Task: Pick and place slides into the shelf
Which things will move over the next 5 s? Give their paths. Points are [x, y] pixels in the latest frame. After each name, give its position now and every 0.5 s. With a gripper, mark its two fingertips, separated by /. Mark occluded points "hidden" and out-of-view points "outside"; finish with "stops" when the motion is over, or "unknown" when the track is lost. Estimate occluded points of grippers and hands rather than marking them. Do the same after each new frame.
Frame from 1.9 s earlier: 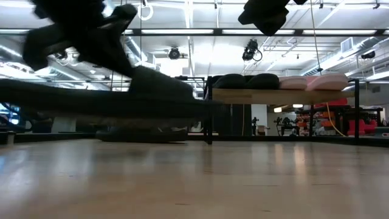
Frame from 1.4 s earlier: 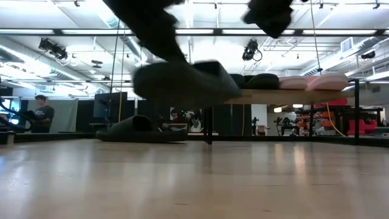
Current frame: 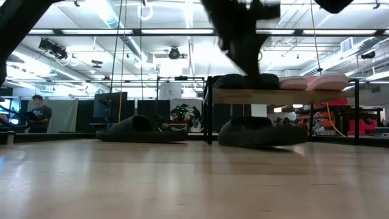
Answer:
black slide sandal: [263, 133] [263, 133] [263, 133] [263, 133] [262, 134] [261, 134] [241, 127] [232, 128] [232, 130] [231, 132] [230, 133]
robot's left gripper: [254, 82]/[257, 84] outside outside outside outside outside outside outside outside outside [150, 27]/[150, 26]
robot's right gripper: outside outside/[377, 32] [327, 128]/[314, 122] [289, 126]/[281, 118] [292, 131]/[283, 123] [288, 147]/[282, 140] [255, 123]/[254, 122] [240, 124]/[240, 123] [231, 126]/[229, 121] [236, 125]/[233, 122] [227, 94]/[222, 90]

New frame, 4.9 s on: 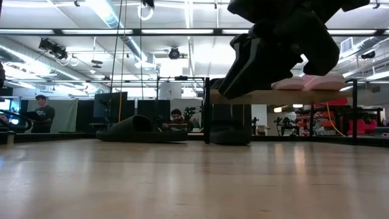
robot's left gripper: [153, 7]/[153, 6] [144, 91]/[145, 91] [148, 105]/[153, 107] [145, 121]/[152, 125] [154, 116]/[159, 119] [147, 112]/[152, 117] [143, 116]/[147, 122] [142, 114]/[145, 120] [137, 113]/[142, 121] [128, 114]/[133, 121] [129, 119]/[129, 120]
robot's right gripper: [226, 95]/[220, 91] [229, 94]/[227, 95] stops

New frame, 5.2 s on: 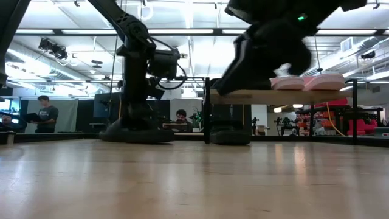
black slide sandal: [230, 133] [230, 133] [230, 133] [230, 133] [230, 133] [230, 133] [230, 133] [231, 133] [234, 133] [237, 133] [240, 133]
black slide sandal: [136, 131] [159, 99] [168, 80] [171, 82] [177, 83] [183, 83] [189, 81] [201, 82] [241, 94] [288, 90] [336, 87]
robot's left gripper: [132, 123]/[133, 124] [155, 99]/[155, 99] [169, 80]/[169, 81] [167, 82]/[168, 82] [163, 84]/[164, 84] [170, 93]/[170, 93] [182, 86]/[182, 87] [186, 84]/[187, 85] [191, 39]/[193, 40] outside outside
robot's right gripper: [220, 92]/[218, 88] [198, 68]/[197, 61] [194, 60]/[193, 50] [196, 56]/[195, 46] [197, 56]/[196, 44] [195, 59]/[195, 48] [198, 64]/[197, 53] [207, 59]/[206, 54] [245, 77]/[243, 72] [299, 80]/[296, 74] [345, 75]/[338, 71]

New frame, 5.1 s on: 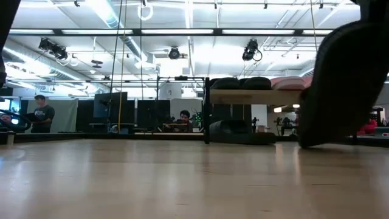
black slide sandal: [240, 133] [239, 133] [237, 133] [232, 133] [229, 133] [229, 133] [228, 133] [228, 133] [227, 133] [224, 133] [224, 133]
black slide sandal: [345, 86] [326, 104] [307, 122] [297, 122] [286, 124] [281, 126] [281, 128] [280, 130] [280, 132] [284, 132] [280, 131]
robot's left gripper: outside outside outside outside outside outside outside stops
robot's right gripper: [353, 68]/[346, 64] [333, 121]/[329, 115] [298, 128]/[294, 122] [293, 122]/[290, 116] [285, 130]/[281, 124] [277, 134]/[273, 128] [271, 135]/[267, 125] [284, 138]/[281, 127] [299, 146]/[295, 136] [318, 141]/[322, 134] [286, 124]/[292, 119]

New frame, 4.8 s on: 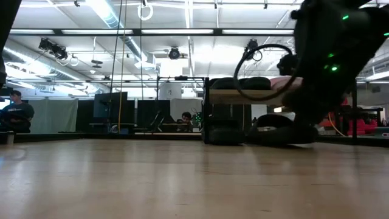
black slide sandal: [281, 130] [278, 132] [278, 132] [278, 132] [276, 132] [273, 132] [269, 132] stops
robot's left gripper: outside/[174, 0] outside/[174, 0] [168, 1]/[171, 2] [168, 1]/[171, 2] [168, 1]/[171, 2] [166, 2]/[168, 3] outside outside outside [123, 1]/outside outside
robot's right gripper: [294, 129]/[300, 123] [271, 121]/[276, 118] [275, 114]/[275, 114] [310, 137]/[310, 137] [290, 142]/[290, 142] [267, 110]/[267, 110] outside outside outside outside outside

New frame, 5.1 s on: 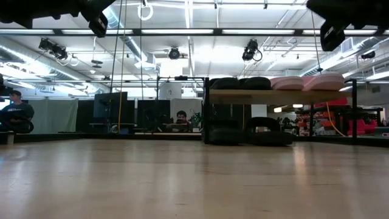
robot's left gripper: outside outside outside [116, 4]/outside [115, 3]/outside [112, 22]/[108, 14] [103, 28]/[97, 20] [99, 36]/[94, 30] [98, 42]/[93, 36] stops
robot's right gripper: [309, 1]/[308, 2] [297, 19]/[296, 20] [296, 21]/[296, 22] [296, 21]/[295, 22] [296, 21]/[295, 22] [296, 21]/[295, 22] [296, 21]/[295, 22] [296, 21]/[295, 22] [296, 21]/[295, 22] [296, 21]/[295, 22] [299, 19]/[298, 20]

